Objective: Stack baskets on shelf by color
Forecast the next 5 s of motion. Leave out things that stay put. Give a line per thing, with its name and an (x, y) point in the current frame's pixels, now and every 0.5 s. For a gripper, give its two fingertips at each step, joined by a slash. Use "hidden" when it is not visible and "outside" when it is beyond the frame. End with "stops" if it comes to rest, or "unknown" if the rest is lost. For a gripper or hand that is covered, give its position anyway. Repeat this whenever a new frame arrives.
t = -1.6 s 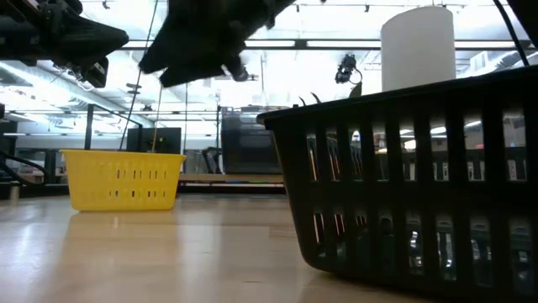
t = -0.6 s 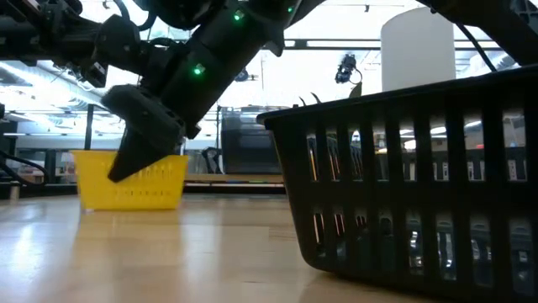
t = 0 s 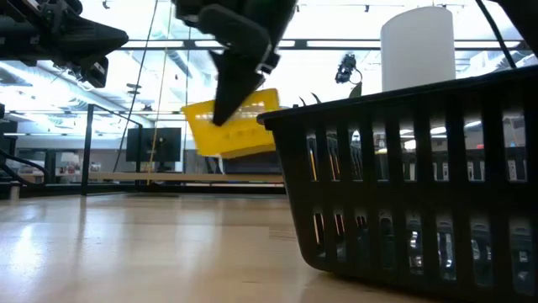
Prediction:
yellow plastic basket: (235, 125) (271, 136) (307, 146) (343, 157) (341, 172) (341, 172) (341, 172) (313, 162) (225, 103) (173, 119) (157, 130)
yellow plastic basket: hidden hidden hidden hidden hidden hidden hidden (312, 167) (222, 112) (171, 125) (155, 135)
robot's right gripper: (215, 125)/(215, 125) (282, 118)/(282, 118) (317, 127)/(317, 126) (312, 153)/(313, 152) (307, 154)/(313, 151) (298, 133)/(308, 133) (305, 178)/(312, 175) (286, 161)/(288, 161) (198, 73)/(199, 74) (150, 95)/(151, 96) (126, 116)/(128, 116)

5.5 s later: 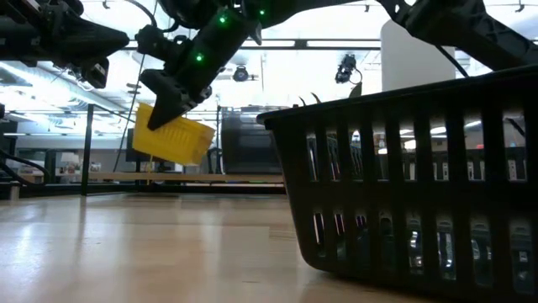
yellow plastic basket: (172, 134) (182, 135) (190, 146) (191, 151) stops
yellow plastic basket: (171, 138) (181, 138) (190, 150) (191, 154) stops
robot's left gripper: (128, 43)/(126, 39) (128, 42)/(126, 40) (128, 42)/(126, 40) (128, 43)/(126, 39) (128, 43)/(126, 40) (128, 42)/(126, 40) (128, 42)/(126, 40) (128, 42)/(126, 40) (128, 43)/(126, 40) (121, 33)/(119, 29) (101, 60)/(99, 57)
robot's right gripper: (150, 127)/(152, 127) (163, 130)/(165, 129) (173, 136)/(178, 132) (171, 133)/(181, 127) (158, 139)/(165, 131) (163, 160)/(165, 150) (184, 158)/(186, 150) (174, 147)/(176, 138) (175, 103)/(179, 104) (225, 103)/(225, 103) (275, 89)/(273, 89)

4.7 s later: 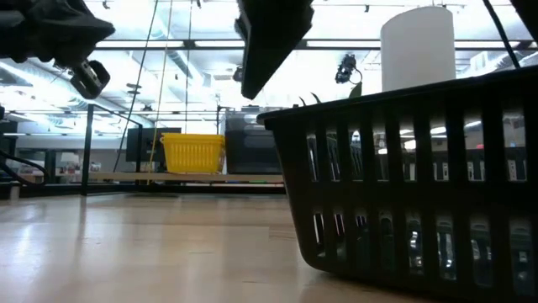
black plastic basket: (416, 185) (416, 185) (416, 185) (416, 185) (416, 185) (416, 185) (416, 185) (416, 185) (416, 185) (416, 185) (395, 184)
black plastic basket: hidden hidden hidden hidden hidden hidden hidden hidden (198, 19) (384, 36) (384, 58)
robot's left gripper: (113, 35)/(112, 32) (76, 53)/(74, 50) outside outside outside outside outside (53, 118)/(53, 118) outside outside (395, 17)/(395, 17)
robot's right gripper: (246, 100)/(244, 101) (287, 104)/(285, 103) (301, 45)/(300, 48) (340, 6)/(338, 12) outside outside outside (421, 69)/(420, 73) (464, 95)/(463, 97) (472, 99)/(471, 101) (493, 92)/(491, 94)

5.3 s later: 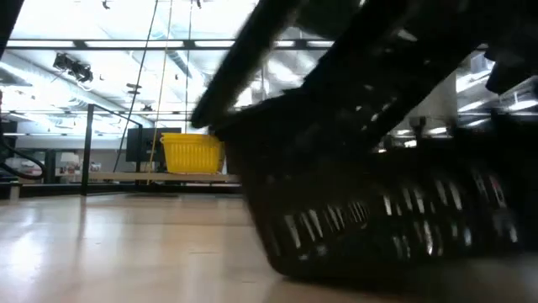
black plastic basket: (378, 183) (293, 139) (301, 161) (299, 164) (298, 164) (303, 173) (310, 186) stops
black plastic basket: (353, 72) (282, 103) (296, 131) (295, 138) (294, 139) (301, 154) (310, 176) stops
robot's left gripper: (373, 54)/(373, 54) (349, 66)/(349, 66) (360, 49)/(355, 47) (368, 61)/(343, 43) (364, 144)/(356, 140) (317, 168)/(307, 178) (305, 141)/(300, 150) (255, 103)/(248, 106) (179, 88)/(166, 82) (152, 80)/(139, 74) (156, 84)/(145, 79)
robot's right gripper: (493, 92)/(491, 94) (486, 86)/(484, 89) (482, 79)/(481, 82) (482, 79)/(481, 82) (484, 75)/(482, 78) (486, 73)/(484, 76) (490, 74)/(488, 77) (487, 61)/(486, 63) outside outside outside

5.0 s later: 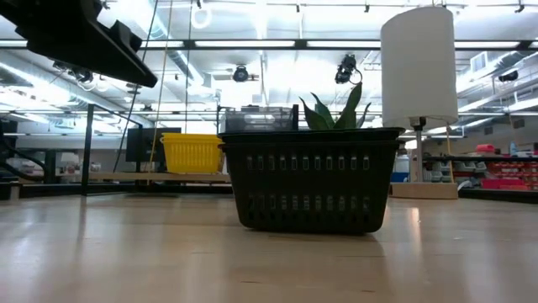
black plastic basket: hidden hidden hidden hidden hidden hidden hidden hidden (317, 52) (313, 97) (316, 164)
robot's left gripper: (156, 84)/(145, 79) (155, 86)/(143, 83) (155, 87)/(143, 83) (155, 87)/(143, 83) (154, 88)/(142, 84) (154, 88)/(142, 84) (153, 88)/(141, 84) (112, 21)/(85, 3) outside outside outside
robot's right gripper: outside outside outside outside outside outside outside (390, 52)/(388, 52) (285, 10)/(284, 10) (282, 66)/(277, 64) (293, 76)/(275, 69)

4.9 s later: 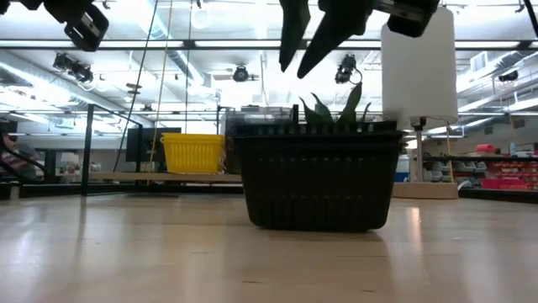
black plastic basket: (318, 186) (318, 186) (318, 186) (318, 186) (318, 186) (318, 186) (291, 183) (256, 139) (155, 134) (123, 135) (112, 133)
black plastic basket: (318, 177) (318, 177) (318, 177) (318, 177) (318, 177) (318, 177) (291, 175) (256, 131) (154, 128) (123, 130) (112, 130)
black plastic basket: (316, 163) (318, 167) (318, 167) (318, 167) (318, 167) (318, 167) (291, 167) (256, 124) (154, 122) (122, 125) (112, 126)
robot's left gripper: outside (123, 9)/outside (155, 28)/(144, 5) (187, 42)/outside (276, 58)/(273, 13) (333, 127)/(340, 106) (291, 192)/(288, 194) (263, 134)/(262, 133) (146, 124)/(146, 124) (75, 135)/(74, 135) (91, 131)/(90, 131)
robot's right gripper: (298, 77)/(282, 72) (300, 86)/(282, 83) (360, 119)/(351, 120) (351, 99)/(348, 102) (343, 45)/(341, 54) (374, 35)/(370, 46) (378, 27)/(374, 38) (375, 11)/(371, 24) stops

